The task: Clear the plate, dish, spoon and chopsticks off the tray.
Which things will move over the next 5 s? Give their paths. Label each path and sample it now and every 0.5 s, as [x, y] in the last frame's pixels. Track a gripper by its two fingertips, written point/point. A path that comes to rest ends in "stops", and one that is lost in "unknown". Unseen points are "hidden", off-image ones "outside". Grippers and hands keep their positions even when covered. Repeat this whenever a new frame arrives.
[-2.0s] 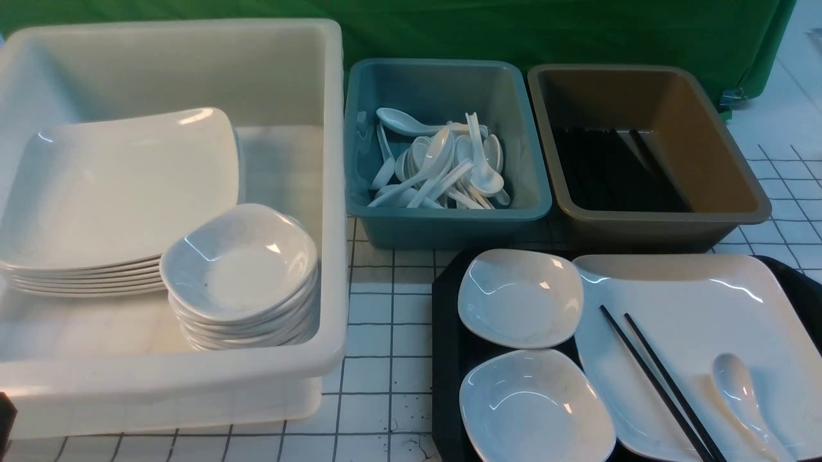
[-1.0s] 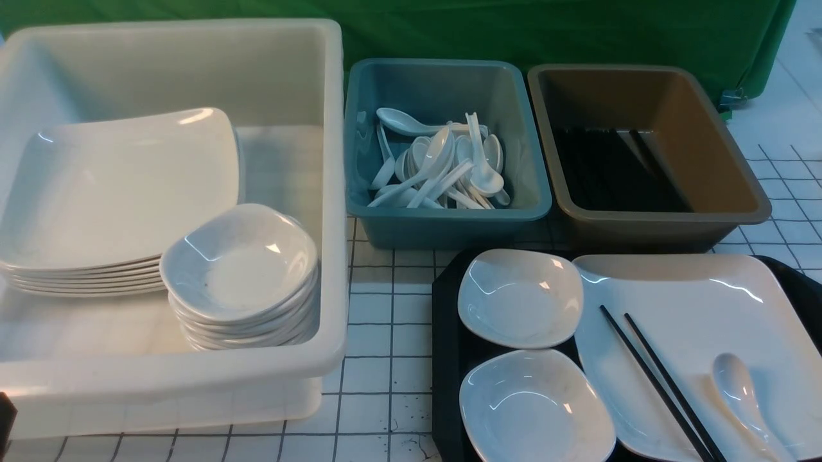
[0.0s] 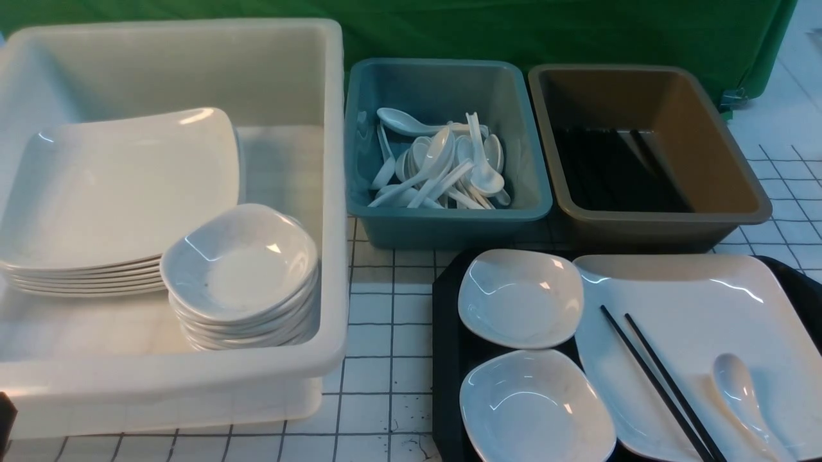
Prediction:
white soup spoon: [749, 406] [749, 406] [749, 406] [758, 404] [694, 190] [519, 97] [452, 148] [446, 164] stops
pair of black chopsticks: [669, 390] [669, 390] [669, 390] [669, 390] [669, 390] [669, 390] [669, 390] [669, 390] [670, 391] [676, 379] [686, 279]
robot's right gripper: outside outside [762, 455]/[818, 449] outside/[782, 460] [700, 260]/[720, 259] [469, 110]/[485, 107] [495, 141]/[516, 135] [716, 356]/[722, 353] outside/[721, 461] outside [674, 298]/[686, 293]

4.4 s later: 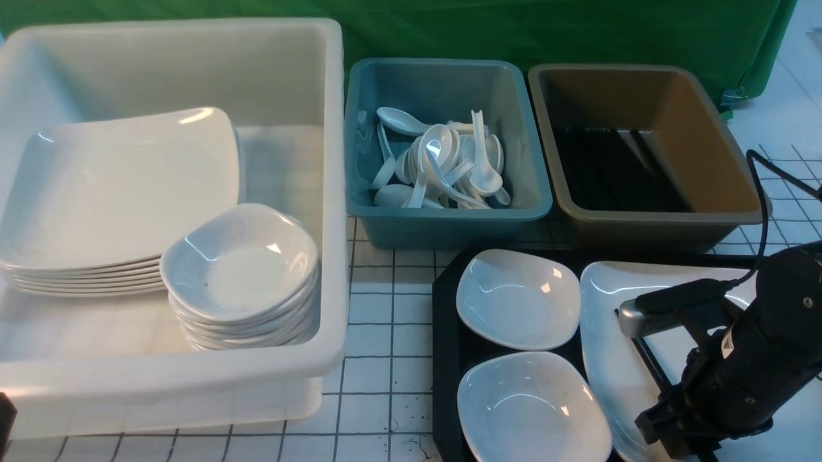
pair of black chopsticks: [672, 394] [692, 318] [659, 124] [634, 119] [611, 162] [606, 171] stops
robot's left gripper: outside outside outside outside outside outside/[0, 382] outside [68, 208]/[73, 208] [322, 189]/[324, 189] [485, 332]/[497, 338] [474, 347]/[502, 375]
robot's right gripper: outside [688, 374]/[699, 369] [636, 120]/[647, 118] [614, 175]/[635, 173] [736, 143]/[739, 143] outside outside outside stops

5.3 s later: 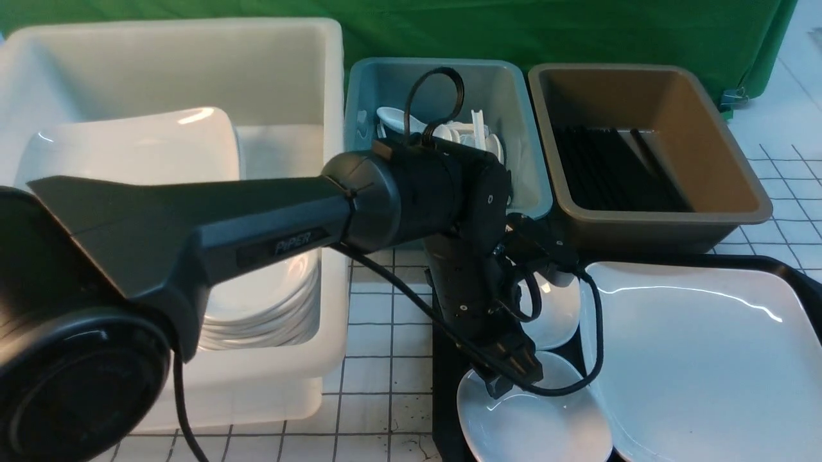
small white dish: [534, 413] [539, 415] [553, 339] [436, 248] [214, 172] [209, 217] [216, 240] [231, 263] [239, 258] stops
robot's left gripper: [476, 353]/[502, 382] [494, 377]/[502, 384] [516, 292]/[518, 293] [336, 69]/[338, 69] [150, 181]/[153, 179] [147, 239]/[149, 238] [157, 255]/[165, 247] [149, 304]/[194, 275] [201, 239]/[235, 221] [465, 367]/[474, 371] [510, 316]/[525, 360]

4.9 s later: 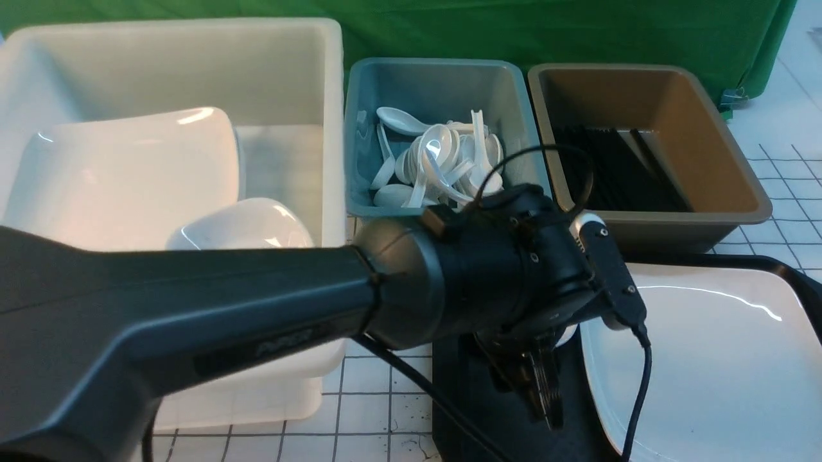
small white dish: [519, 298] [519, 298] [513, 296] [469, 216] [245, 184] [240, 229] [238, 238] [236, 247] stops
robot's left gripper: [500, 320]/[515, 359] [521, 316]/[531, 358] [525, 330]/[527, 334] [528, 193]/[529, 195] [259, 190]/[261, 192] [265, 224]/[270, 228] [226, 192]/[276, 227] [382, 238]/[393, 242] [547, 365]/[564, 367] [546, 388]/[598, 382] [587, 379]/[640, 370]

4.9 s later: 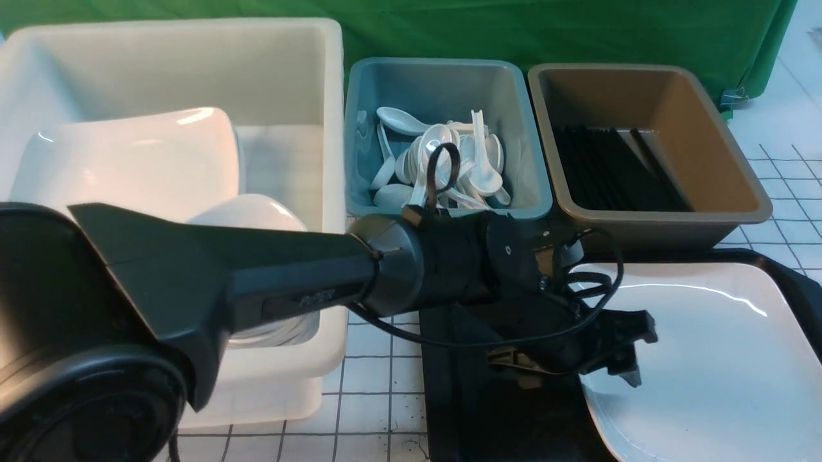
large white square plate: [699, 367] [716, 367] [728, 367] [731, 335] [671, 241] [410, 50] [98, 42] [101, 90] [103, 137] [111, 176] [114, 186]
robot's left gripper: [574, 380]/[626, 370] [597, 386]/[639, 377] [616, 381]/[620, 380] [628, 280]/[632, 280] [590, 194]/[594, 193] outside outside outside outside outside/[3, 154] [59, 107]/[60, 106]

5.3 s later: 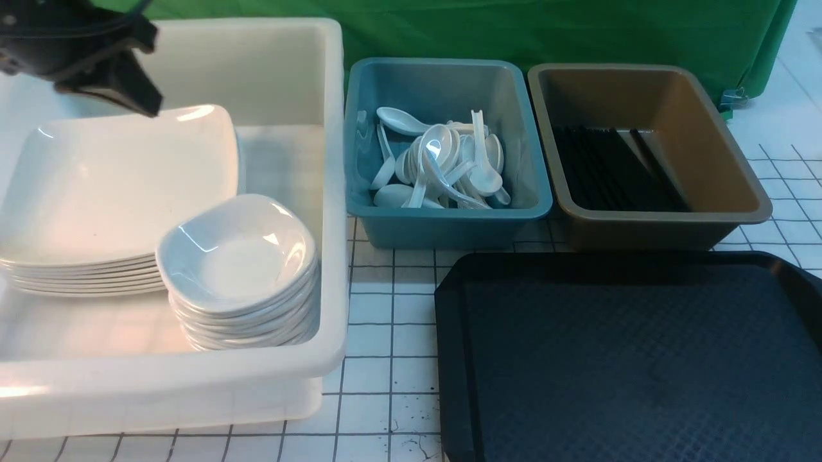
robot's left gripper: [152, 102]/[152, 102] [217, 68]/[217, 68] [215, 67]/[216, 67] [215, 67]/[216, 67] [217, 67]/[218, 67] [192, 108]/[193, 108] [92, 210]/[93, 211] outside outside outside outside

